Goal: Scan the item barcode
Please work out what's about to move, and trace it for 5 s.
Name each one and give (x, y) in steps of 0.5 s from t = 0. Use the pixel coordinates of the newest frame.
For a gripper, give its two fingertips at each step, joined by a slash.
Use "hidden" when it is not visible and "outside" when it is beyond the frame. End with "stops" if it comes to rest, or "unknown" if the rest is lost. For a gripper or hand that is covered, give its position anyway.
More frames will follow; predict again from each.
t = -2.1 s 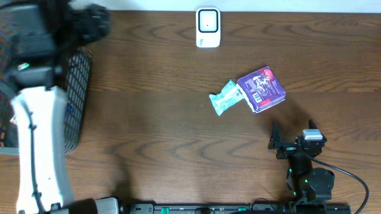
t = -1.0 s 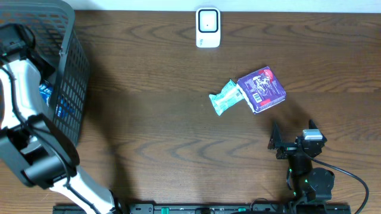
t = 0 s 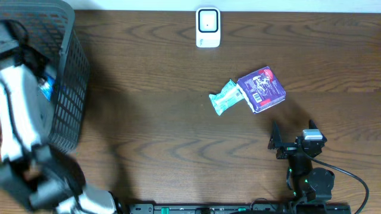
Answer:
blue Oreo pack: (43, 82) (52, 34) (182, 73) (190, 99) (190, 99) (190, 99) (190, 99) (197, 93) (183, 89) stops
robot's left gripper: (31, 70)/(32, 69) (64, 28)/(64, 27) (186, 69)/(187, 68) (183, 93)/(197, 90) (150, 84)/(163, 80) (167, 109)/(183, 103) (170, 119)/(185, 112) (189, 113)/(198, 107) (180, 108)/(182, 107) (143, 85)/(145, 85) (153, 96)/(155, 96)

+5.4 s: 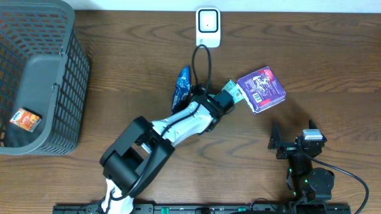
blue Oreo pack: (182, 91) (185, 94) (186, 95) (187, 95) (192, 97) (194, 98) (196, 98) (199, 98) (202, 98) stops
robot's left gripper: (173, 109)/(178, 111) (178, 90)/(190, 91) (164, 90)/(166, 90) (176, 103)/(177, 103) (192, 108)/(193, 107) (179, 85)/(180, 85) (186, 89)/(187, 88) (186, 90)/(187, 90) (188, 106)/(189, 106) (189, 101)/(190, 101) (141, 53)/(162, 50)

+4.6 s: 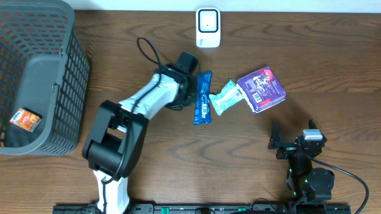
small orange packet: (26, 119) (26, 119) hidden (26, 119) hidden hidden hidden hidden hidden hidden (74, 25)
robot's left gripper: (183, 101)/(184, 101) (125, 45)/(149, 41) (23, 45)/(46, 28) outside/(5, 60) (15, 109)/(28, 93) (29, 117)/(39, 106) (25, 122)/(35, 112) (23, 122)/(33, 112) (27, 126)/(28, 125) (26, 91)/(27, 89) (91, 30)/(93, 29)

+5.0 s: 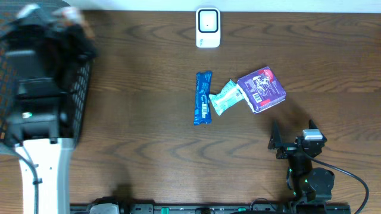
small orange packet: (74, 25) hidden (186, 90) stops
robot's left gripper: (82, 30)/(84, 29) (172, 64)/(173, 63) (173, 86)/(193, 87) (140, 70)/(172, 66) (132, 84)/(164, 80) stops
robot's right gripper: (275, 122)/(307, 121) (275, 122)/(307, 121) (275, 122)/(307, 121) (275, 122)/(307, 121) (275, 122)/(307, 121) (275, 122)/(307, 121) (275, 122)/(307, 121) (264, 125)/(293, 119) (257, 126)/(282, 116) (257, 89)/(283, 92) (281, 84)/(296, 100)

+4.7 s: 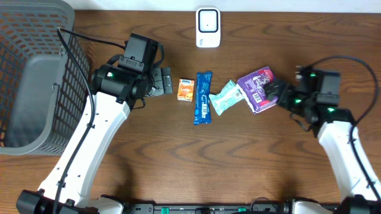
purple and pink pack: (261, 90) (260, 89) (262, 90) (282, 97) (301, 94) (296, 87) (281, 88) (278, 89) (269, 88) (265, 88) (263, 92)
robot's right gripper: (265, 87)/(287, 98) (273, 84)/(285, 96) (271, 92)/(271, 92) (293, 98)/(294, 98) (321, 81)/(322, 81) (272, 88)/(287, 86) (272, 61)/(304, 64) (292, 74)/(319, 83) (265, 75)/(286, 85) (269, 72)/(292, 72) (263, 92)/(279, 94)

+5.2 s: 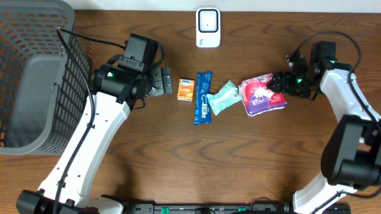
purple and pink pack: (262, 95) (262, 95) (258, 79) (240, 24) (229, 27) (301, 45) (361, 87) (368, 95) stops
robot's right gripper: (269, 86)/(286, 89) (263, 87)/(278, 86) (267, 75)/(268, 76) (239, 17)/(240, 17) (234, 21)/(235, 22) (330, 40)/(331, 41) (369, 64)/outside (345, 53)/(365, 77) (314, 98)/(331, 126) (317, 101)/(336, 127) (313, 89)/(335, 108)

